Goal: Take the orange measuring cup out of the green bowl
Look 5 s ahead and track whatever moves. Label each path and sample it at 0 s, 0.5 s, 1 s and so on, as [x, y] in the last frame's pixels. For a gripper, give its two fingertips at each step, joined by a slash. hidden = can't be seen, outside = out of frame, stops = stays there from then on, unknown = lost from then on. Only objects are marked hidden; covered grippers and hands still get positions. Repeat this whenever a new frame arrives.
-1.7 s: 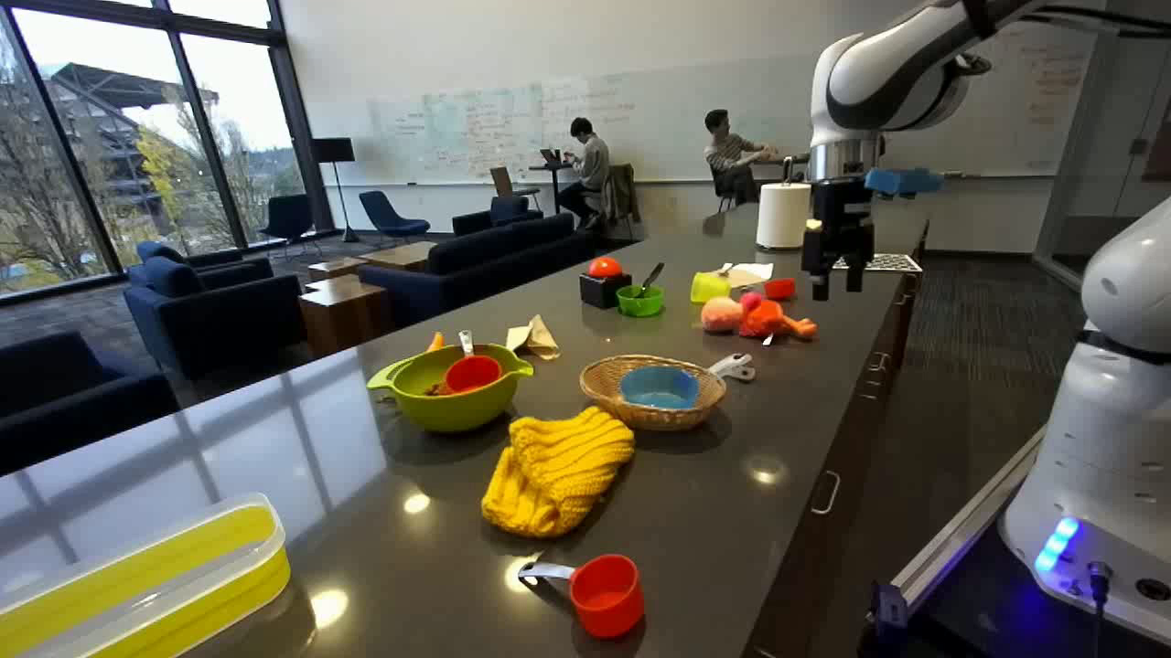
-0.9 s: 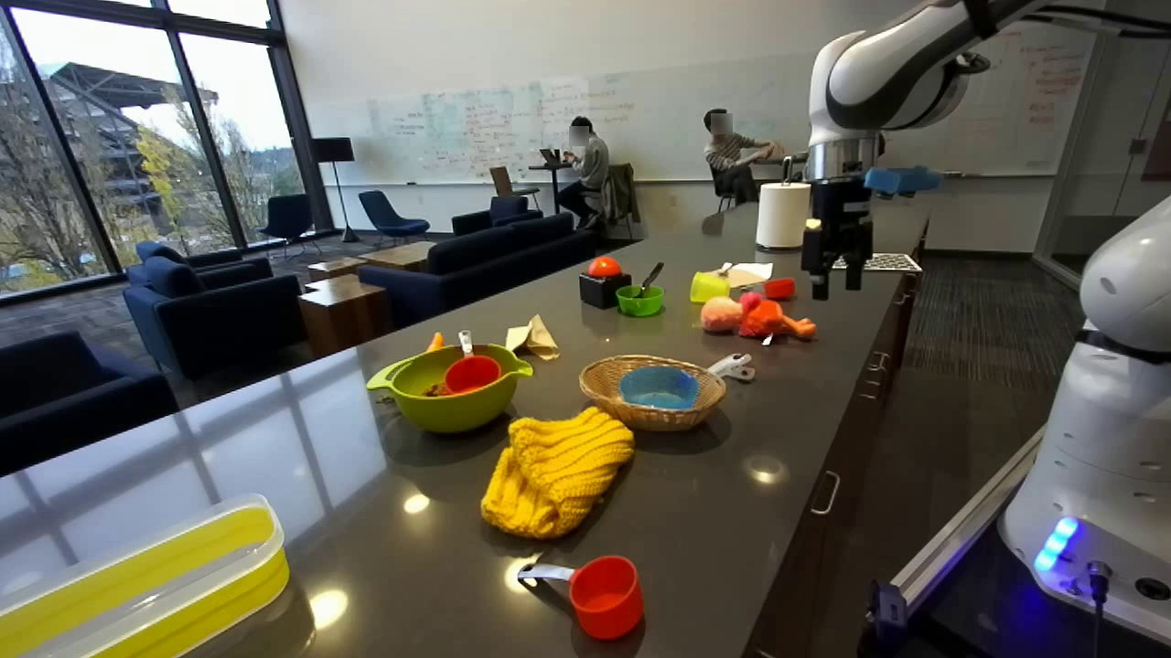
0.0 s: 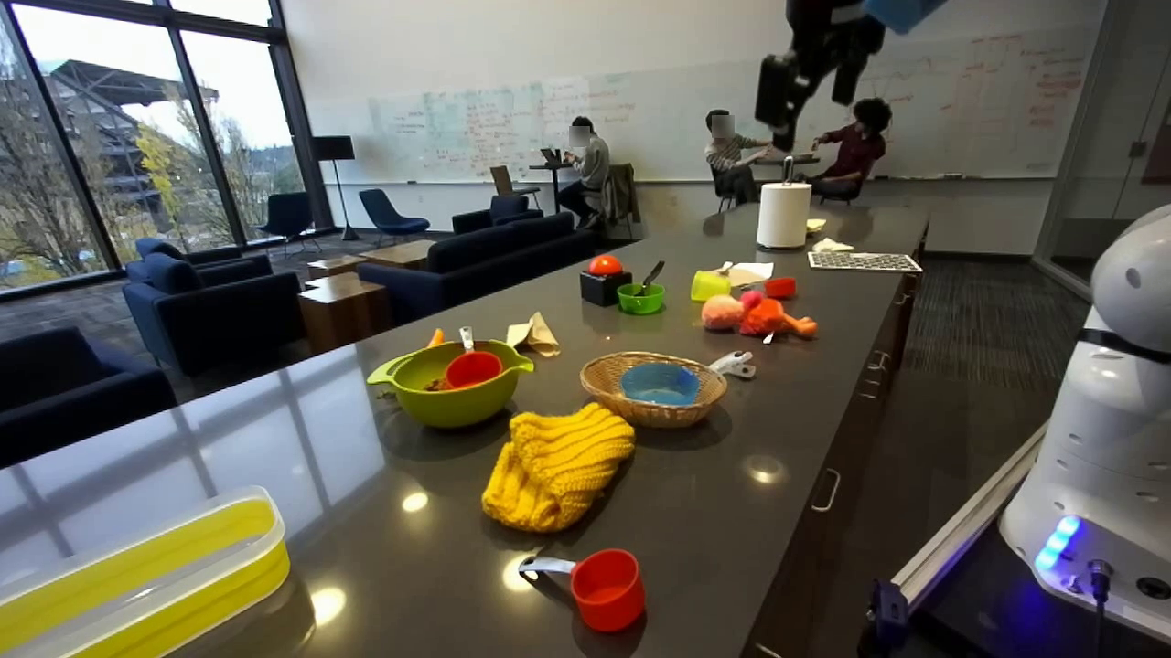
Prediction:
gripper: [835, 111]/[782, 153] [775, 63]/[722, 110] [747, 100]/[702, 126] [801, 85]/[755, 114] [814, 94]/[776, 140] [799, 75]/[750, 113] [736, 140]/[684, 165] [690, 193]/[644, 212] [677, 165]/[639, 174] [665, 158]/[631, 163] [628, 146]/[608, 143]

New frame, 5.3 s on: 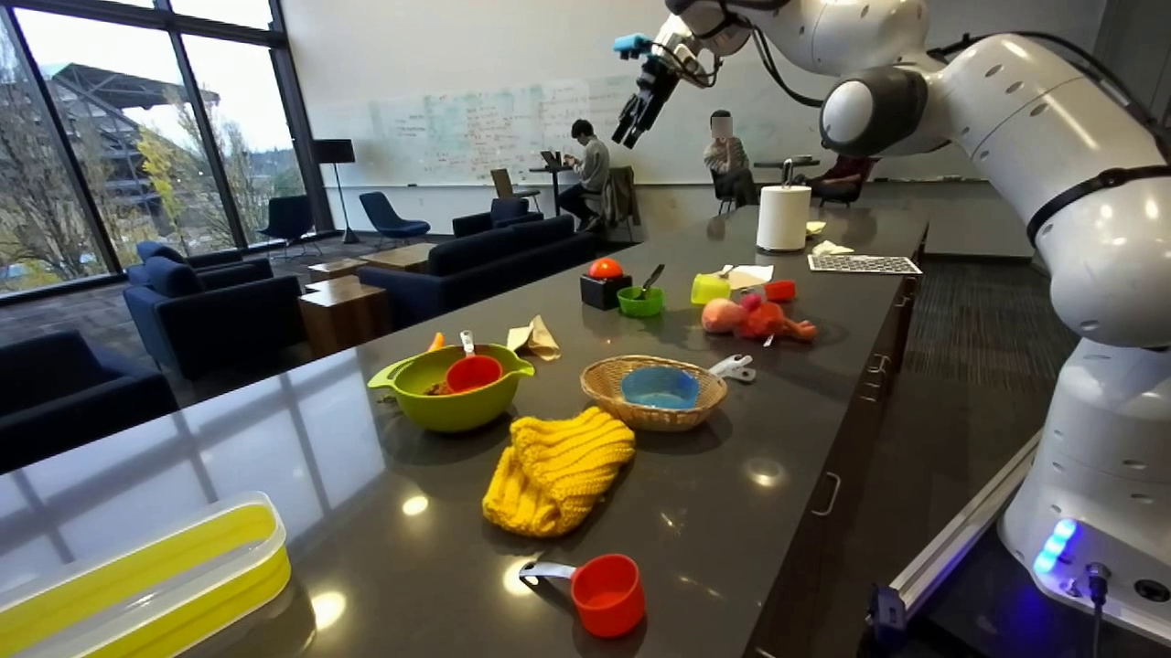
gripper: [629, 146]/[617, 141] [654, 153]/[657, 147] [653, 184]/[667, 185] [676, 213]/[695, 219] [684, 220]/[706, 233] [619, 175]/[633, 196] [603, 195]/[609, 212] [608, 207]/[614, 215] [630, 202]/[624, 220] [649, 198]/[631, 224] [638, 207]/[618, 230]

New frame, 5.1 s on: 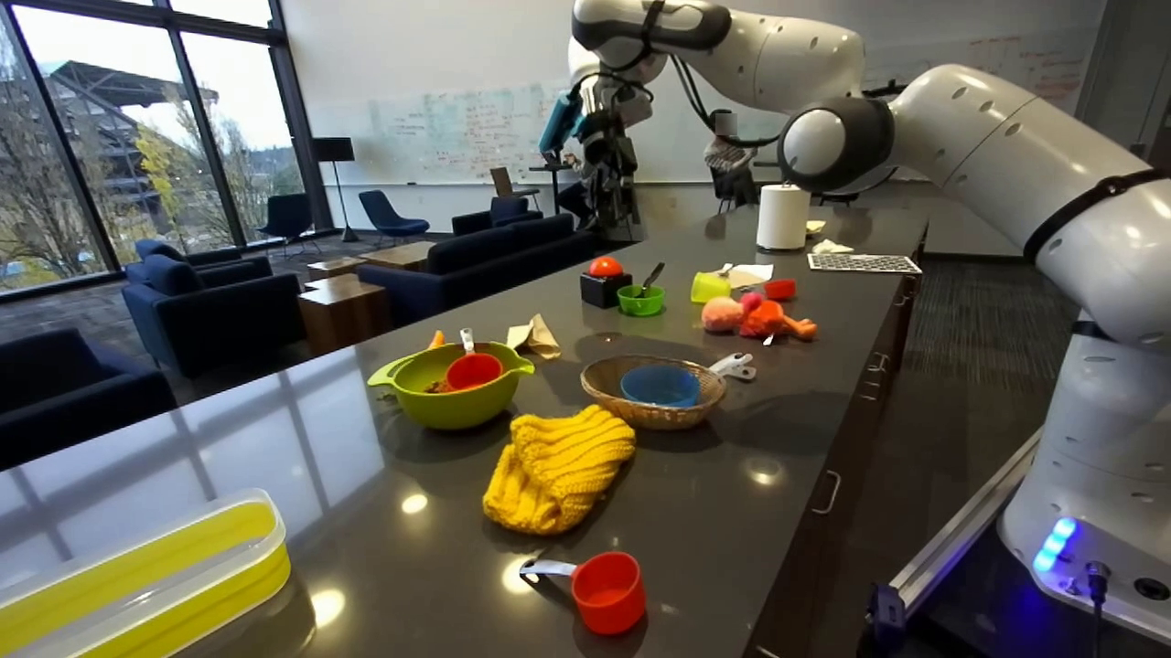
gripper: [629, 206]/[609, 228] [560, 205]/[541, 211] [549, 263]/[532, 265] [562, 262]/[542, 257] [587, 254]/[559, 260] [586, 250]/[551, 258] [568, 238]/[522, 255] [541, 236]/[493, 262] [510, 236]/[468, 268] [491, 260]/[452, 288] [515, 279]/[477, 307]

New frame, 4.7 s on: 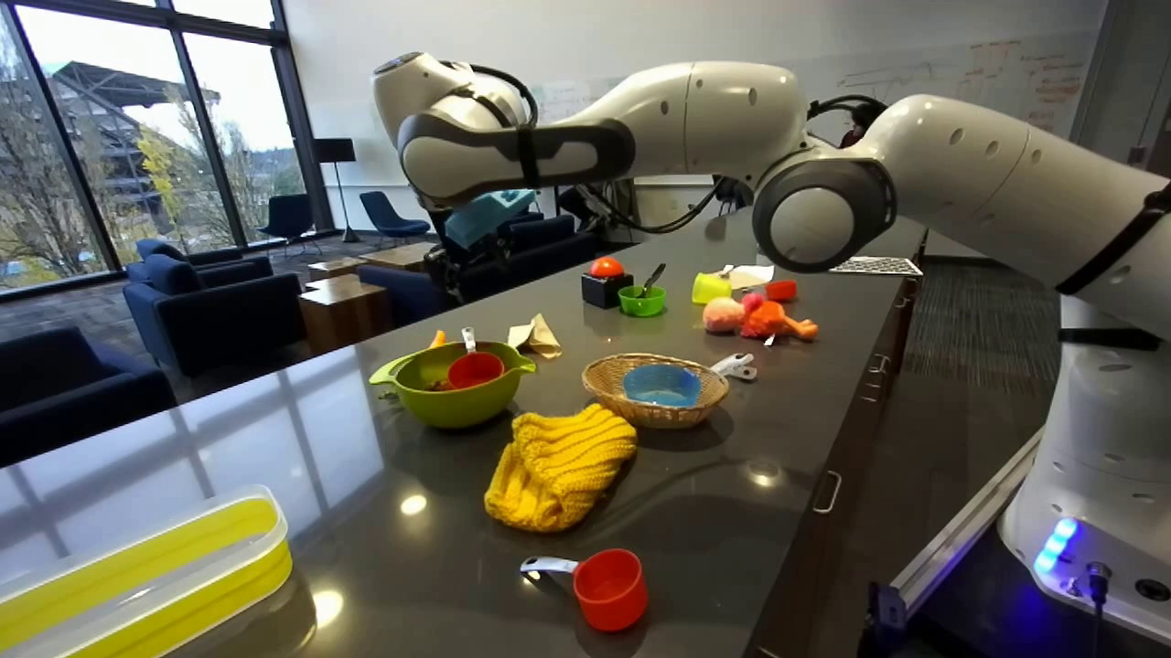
gripper: [505, 271]/[467, 299] [501, 276]/[463, 303] [478, 270]/[443, 299] [487, 300]/[451, 319] [494, 310]/[461, 326] [490, 318]/[465, 337] [497, 310]/[461, 331] [500, 300]/[459, 322] [506, 297]/[464, 321] [491, 307]/[457, 337] [494, 316]/[469, 348]

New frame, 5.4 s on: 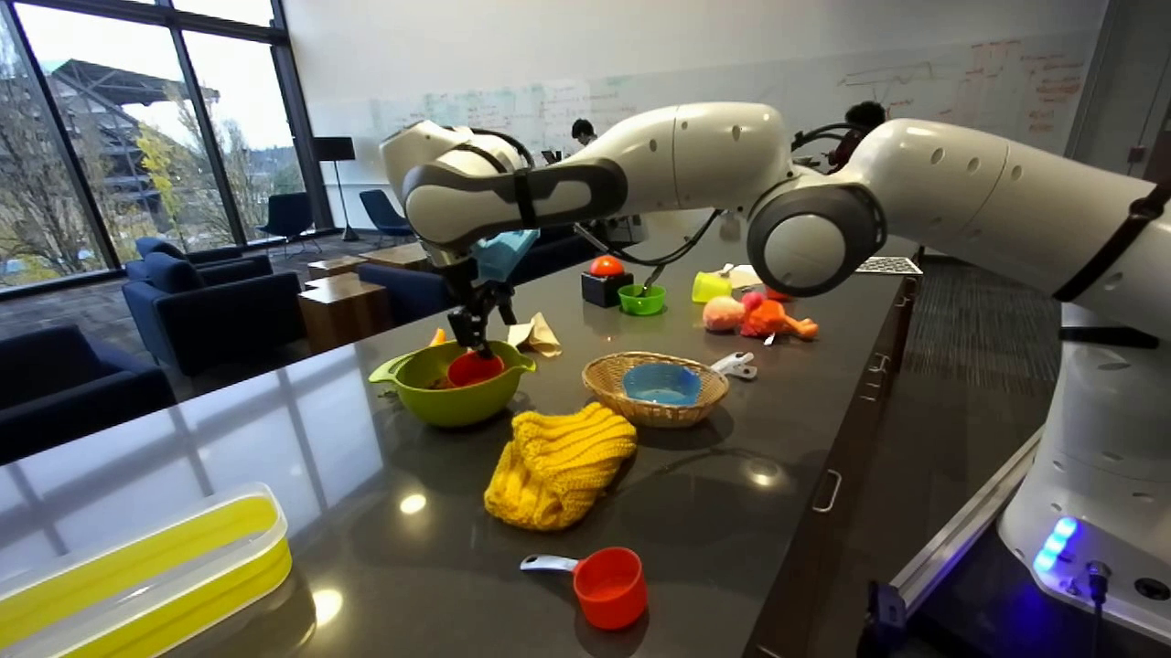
orange measuring cup: [474, 369] [475, 369] [475, 369] [476, 370] [476, 371] [475, 371] [473, 371] [466, 371] [463, 374] [454, 373] [451, 373]
gripper: [512, 326]/[491, 358] [521, 339]/[502, 371] [509, 323]/[488, 359] [478, 327]/[464, 366] [488, 336]/[480, 370] [494, 347]/[488, 377] [503, 357]/[497, 385] [507, 371]/[503, 391] [507, 380]/[507, 384] [495, 369]/[494, 375] [480, 353]/[475, 375]

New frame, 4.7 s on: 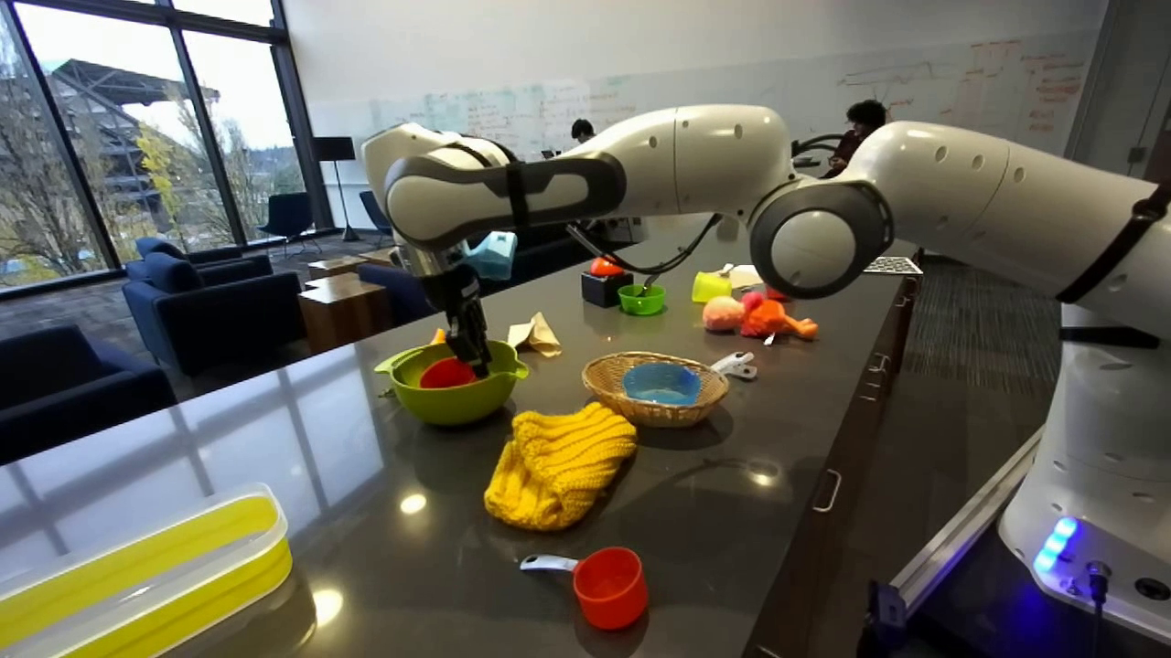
orange measuring cup: [450, 373] [451, 373] [452, 373] [452, 373] [454, 370] [458, 367] [462, 375] [466, 371] [437, 332] [469, 261] [512, 273]
gripper: [488, 363]/[485, 375] [478, 346]/[471, 373] [470, 339]/[449, 371] [483, 337]/[447, 367] [499, 346]/[460, 377] [511, 356]/[473, 387] [504, 367]/[487, 381] [494, 367]/[492, 368] [466, 325]/[464, 326] [494, 252]/[492, 253] [534, 276]/[532, 276]

